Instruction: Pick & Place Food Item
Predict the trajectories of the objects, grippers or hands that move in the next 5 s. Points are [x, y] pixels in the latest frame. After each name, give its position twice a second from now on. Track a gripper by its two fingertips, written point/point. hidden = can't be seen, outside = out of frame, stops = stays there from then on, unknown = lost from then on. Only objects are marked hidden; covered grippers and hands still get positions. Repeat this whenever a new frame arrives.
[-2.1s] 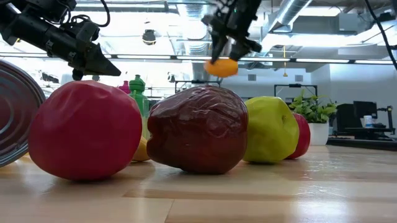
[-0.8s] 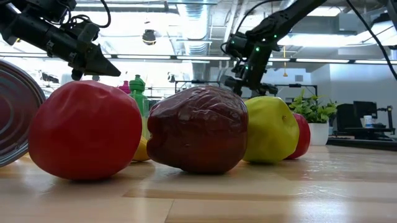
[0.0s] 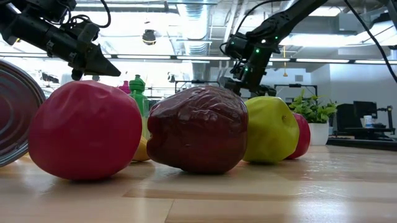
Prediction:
robot's right gripper: [232, 110]/[245, 112] [227, 110]/[247, 113] [216, 98]/[235, 106] [217, 76]/[236, 84] [222, 61]/[241, 71] [223, 52]/[243, 64] [212, 36]/[231, 54] [206, 28]/[225, 49] [190, 18]/[210, 42] [183, 1]/[203, 32] outside/[203, 25]

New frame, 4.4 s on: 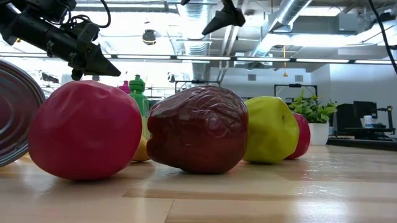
small red apple: [287, 136] [287, 136] [287, 136] [287, 136] [287, 136] [287, 136] [287, 136] [289, 136] [291, 135] [286, 127] [262, 101]
robot's right gripper: [184, 5]/[203, 34] outside/[202, 26] [201, 11]/[229, 39] [221, 38]/[254, 55] [241, 73]/[278, 81] [244, 93]/[289, 102] [257, 111]/[311, 121] [256, 128]/[311, 142] [264, 132]/[307, 142] [255, 121]/[294, 131] [235, 83]/[262, 90]

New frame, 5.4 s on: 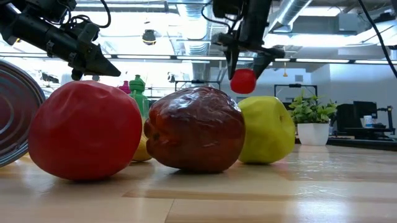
small red apple: [243, 81] [249, 89] [247, 92] [249, 92] [237, 87] [232, 88] [230, 92] [230, 96] hidden hidden hidden
robot's right gripper: [231, 80]/[251, 84] [240, 89]/[250, 91] [242, 91]/[248, 91] [243, 89]/[249, 92] [230, 84]/[237, 88] [221, 81]/[229, 88] [226, 99]/[235, 104] [218, 96]/[227, 102] [217, 95]/[229, 103] [228, 89]/[238, 97] [227, 77]/[238, 87]

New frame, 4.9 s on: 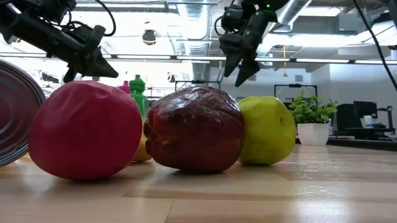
robot's left gripper: [118, 76]/[118, 76] [118, 75]/[118, 75] [122, 80]/[122, 80] [123, 83]/[123, 83] [122, 89]/[122, 89] [122, 89]/[122, 89] [122, 89]/[122, 89] [122, 89]/[122, 89] [136, 78]/[136, 78] [161, 72]/[161, 72] [152, 78]/[152, 78]
robot's right gripper: [225, 77]/[236, 87] [223, 73]/[236, 84] [206, 61]/[216, 74] [219, 73]/[221, 76] [221, 77]/[222, 78] [228, 72]/[228, 72] [256, 62]/[256, 62] [282, 77]/[282, 77] [278, 85]/[278, 85] [275, 79]/[275, 79] [279, 81]/[280, 81]

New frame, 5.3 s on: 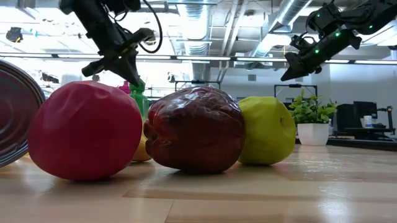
robot's left gripper: [139, 86]/[139, 86] [148, 82]/[148, 82] [153, 91]/[153, 91] [104, 86]/[104, 86] [83, 87]/[83, 87] [77, 97]/[77, 97] [74, 97]/[80, 97] [61, 96]/[90, 96] [46, 106]/[79, 107] [32, 120]/[65, 121] [10, 133]/[48, 135]
robot's right gripper: [280, 80]/[281, 80] [277, 70]/[277, 70] stops

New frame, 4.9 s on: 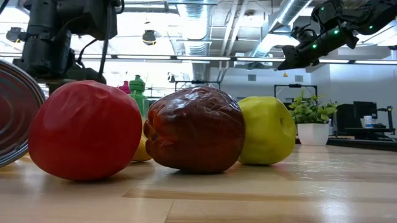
yellow pear-shaped food item: [47, 139] [47, 139] [46, 139] [44, 139] [44, 139] [43, 139] [43, 139] [43, 138] [43, 124] [51, 95] [74, 83]
robot's left gripper: [15, 132]/[53, 134] [6, 134]/[45, 136] [8, 134]/[46, 136] [15, 134]/[39, 135] [20, 135]/[34, 135] [23, 135]/[32, 135] [24, 135]/[31, 135] [27, 135]/[34, 135] [39, 121]/[45, 121] [72, 94]/[76, 92] [101, 67]/[104, 65]

